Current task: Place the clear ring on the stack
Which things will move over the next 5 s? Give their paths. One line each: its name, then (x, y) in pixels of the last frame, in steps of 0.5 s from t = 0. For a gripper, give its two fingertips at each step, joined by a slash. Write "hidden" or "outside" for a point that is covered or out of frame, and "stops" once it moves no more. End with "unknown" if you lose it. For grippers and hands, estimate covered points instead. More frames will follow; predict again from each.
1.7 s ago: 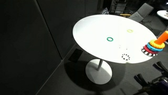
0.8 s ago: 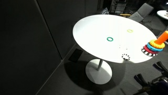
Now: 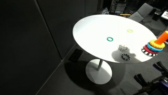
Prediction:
gripper: outside/(155, 20) (155, 22)/(143, 25) (153, 23)/(141, 26) (149, 25)/(138, 27) (142, 31)/(132, 33) (138, 39)/(129, 41) (134, 42)/(125, 43) (130, 44)/(122, 45) (129, 44)/(120, 46) stops

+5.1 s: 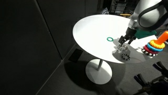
clear plastic ring with beads: (123, 48) (123, 48) (123, 48) (122, 47) (122, 46) (125, 40) (135, 33) (152, 29) hidden hidden hidden
gripper: (129, 44)/(120, 46) (129, 45)/(120, 47) (128, 45)/(120, 48) (127, 46)/(119, 48) (126, 45)/(119, 47) (128, 38)/(120, 41) (137, 32)/(129, 34) (156, 27)/(146, 29) outside/(166, 26) outside outside

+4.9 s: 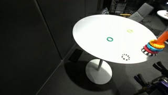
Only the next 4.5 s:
clear plastic ring with beads: hidden hidden (167, 30) (167, 31) (167, 32) (167, 31) (167, 31) (162, 37) (158, 42) (159, 42)
gripper: outside outside outside outside/(167, 33) outside/(165, 33) outside/(164, 32) outside/(163, 32) outside/(164, 35) outside/(166, 35) outside/(166, 32)

